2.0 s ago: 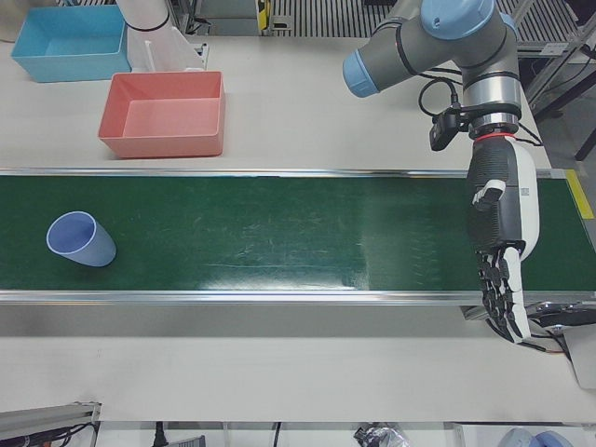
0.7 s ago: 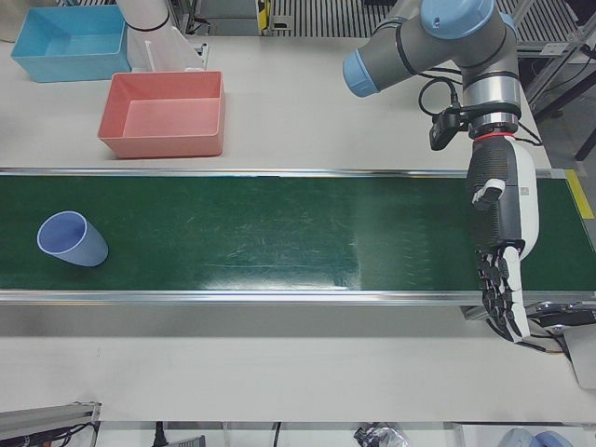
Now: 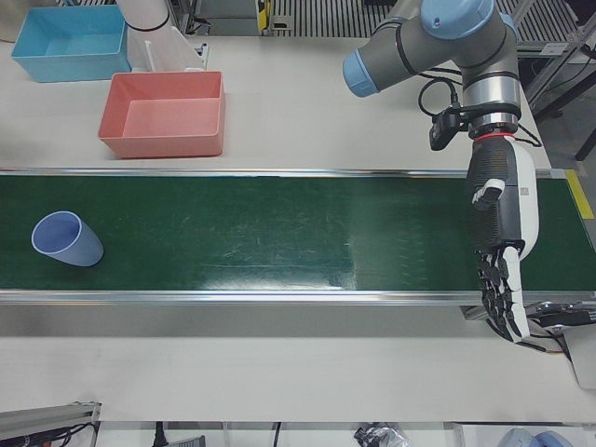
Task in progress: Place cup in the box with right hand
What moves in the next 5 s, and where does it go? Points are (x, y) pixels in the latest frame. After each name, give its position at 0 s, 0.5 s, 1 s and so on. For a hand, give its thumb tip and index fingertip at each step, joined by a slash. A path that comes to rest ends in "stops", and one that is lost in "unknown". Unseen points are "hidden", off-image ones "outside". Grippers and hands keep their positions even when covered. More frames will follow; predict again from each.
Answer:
blue plastic cup: (67, 239) (64, 239) (60, 239) (57, 239) (53, 239) (50, 239) (47, 239) (43, 239) (40, 239) (37, 239) (33, 239)

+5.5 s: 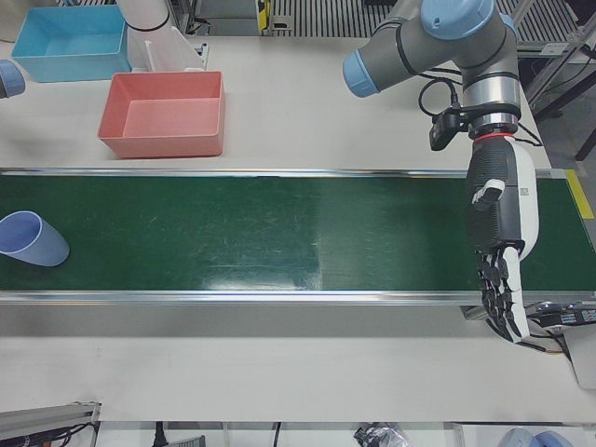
blue plastic cup: (30, 239) (26, 239) (23, 239) (20, 239) (17, 239) (14, 239) (12, 239) (10, 239) (7, 239) stops

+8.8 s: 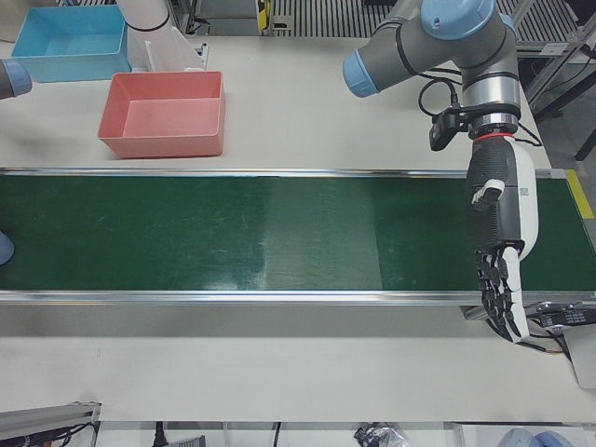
blue plastic cup: (0, 247) (0, 247) (0, 248) (0, 249) hidden hidden (44, 102) (85, 89) (119, 81) (129, 87) (143, 94)
left robot hand: outside outside outside outside outside outside (33, 81)/(53, 101) (75, 74)/(98, 88) (110, 68)/(136, 82) (119, 65)/(150, 97) (127, 61)/(162, 110)

